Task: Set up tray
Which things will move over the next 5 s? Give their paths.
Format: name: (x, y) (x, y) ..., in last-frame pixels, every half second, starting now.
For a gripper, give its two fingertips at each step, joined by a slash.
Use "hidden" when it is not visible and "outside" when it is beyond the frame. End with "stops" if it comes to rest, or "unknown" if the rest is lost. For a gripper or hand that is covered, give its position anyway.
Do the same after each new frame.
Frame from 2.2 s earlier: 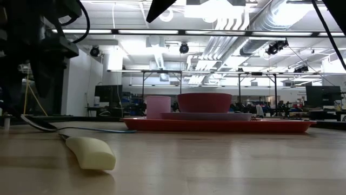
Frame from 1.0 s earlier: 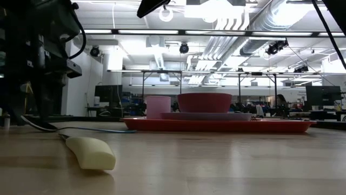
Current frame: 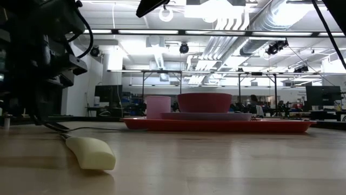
metal spoon: (88, 128) (70, 116) (59, 101) (88, 64) (105, 39) (111, 24) (119, 21) (121, 21) (122, 23) (124, 25) (124, 25)
robot's left gripper: (38, 127)/(38, 127) outside (3, 88)/(3, 88) (45, 52)/(45, 52) (61, 25)/(61, 25) (66, 15)/(66, 15) (74, 13)/(74, 13) (78, 12)/(78, 12) (79, 15)/(79, 15) (80, 19)/(80, 19) (81, 20)/(81, 20)
robot's right gripper: (139, 13)/(139, 14) (139, 14)/(139, 15) (137, 15)/(137, 15) (132, 2)/(131, 4) (129, 13)/(126, 12) (124, 26)/(121, 23) (121, 29)/(118, 26) (121, 34)/(118, 30) (120, 30)/(119, 30) (122, 31)/(122, 31) (122, 32)/(122, 32)

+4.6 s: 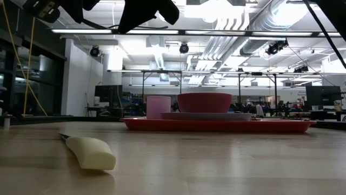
metal spoon: (124, 25) (124, 26) (126, 26) (129, 29) (142, 42) (163, 49) (187, 55) (211, 60) (233, 61) (252, 68) (252, 82)
robot's left gripper: (80, 19)/(80, 19) (81, 20)/(82, 20) (83, 23)/(85, 20) (82, 24)/(87, 19) (81, 24)/(86, 20) (74, 32)/(79, 28) (67, 39)/(71, 37) (62, 40)/(66, 39) (64, 37)/(68, 35) (67, 36)/(71, 34) (67, 36)/(71, 34)
robot's right gripper: (122, 32)/(122, 31) (122, 32)/(122, 32) (123, 32)/(123, 32) (125, 33)/(125, 33) (140, 46)/(140, 46) (166, 66)/(166, 66) (201, 77)/(201, 77) (206, 69)/(206, 69) (241, 63)/(241, 63) (253, 71)/(253, 71) (251, 84)/(251, 84)

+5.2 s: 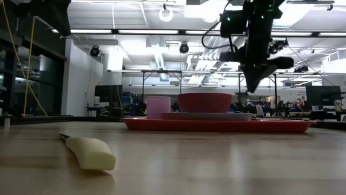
metal spoon: (253, 87) (256, 99) (255, 103) (255, 108) (254, 111) (254, 118) stops
robot's left gripper: (67, 36)/(71, 34) (67, 36)/(71, 34) (66, 36)/(70, 34) (66, 36)/(70, 34) (65, 36)/(69, 34) (64, 36)/(68, 34) (64, 36)/(68, 34) (70, 35)/(74, 32) (72, 42)/(75, 40) (55, 50)/(58, 47) (43, 58)/(44, 55)
robot's right gripper: (250, 92)/(250, 92) (255, 103)/(255, 103) (251, 111)/(251, 111) (251, 114)/(251, 114) (251, 116)/(251, 116) (250, 116)/(252, 116) (247, 105)/(249, 106) (242, 73)/(243, 73) (228, 46)/(228, 46) (208, 18)/(208, 18) (184, 1)/(184, 1)

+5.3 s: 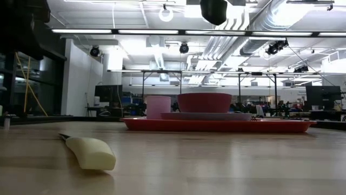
robot's left gripper: (42, 58)/(42, 54) (27, 55)/(26, 50) (22, 54)/(19, 49) (10, 48)/(4, 41) (7, 48)/(1, 41) (6, 49)/outside (7, 11)/outside outside (2, 99)/outside (37, 95)/(24, 91) (41, 104)/(23, 103)
robot's right gripper: outside outside outside outside (76, 61)/(76, 61) (82, 93)/(82, 93) (85, 95)/(85, 95) (91, 80)/(91, 80) (131, 24)/(131, 24) (141, 1)/(141, 1) outside

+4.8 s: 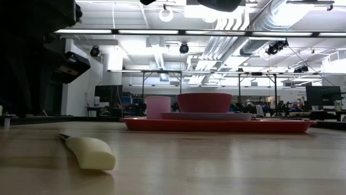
knife with cream handle: (88, 151) (88, 151) (88, 151) (88, 151) (90, 151) (91, 151) (91, 150) (96, 147) (97, 147) (96, 135) (125, 82)
robot's left gripper: (38, 110)/(22, 108) (44, 102)/(23, 100) (69, 110)/(22, 112) (83, 129)/(46, 138) (89, 143)/(54, 150) (81, 154)/(42, 163) (69, 165)/(43, 170) (62, 165)/(49, 167) (73, 153)/(63, 155) (79, 137)/(70, 138) (112, 80)/(106, 80)

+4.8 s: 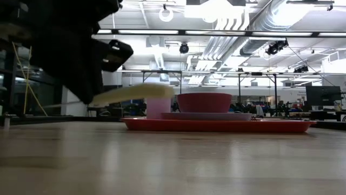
knife with cream handle: (112, 97) (143, 58) (148, 50) (151, 45) (152, 44) (153, 44) (155, 42) (158, 40) (159, 38) (162, 40) (171, 41)
robot's left gripper: (98, 103)/(91, 103) (137, 61)/(133, 59) (146, 50)/(142, 48) (149, 46)/(146, 44) (150, 46)/(147, 44) (151, 46)/(147, 43) (157, 38)/(154, 35) (156, 38)/(153, 35) (155, 37)/(152, 34) (157, 38)/(154, 36) (160, 40)/(157, 37)
robot's right gripper: outside outside (205, 0)/(207, 5) (192, 12)/(198, 26) (187, 20)/(193, 32) (191, 35)/(197, 46) (191, 39)/(197, 49) (193, 44)/(196, 49) (194, 44)/(197, 48) (196, 46)/(199, 50) (200, 49)/(202, 52)

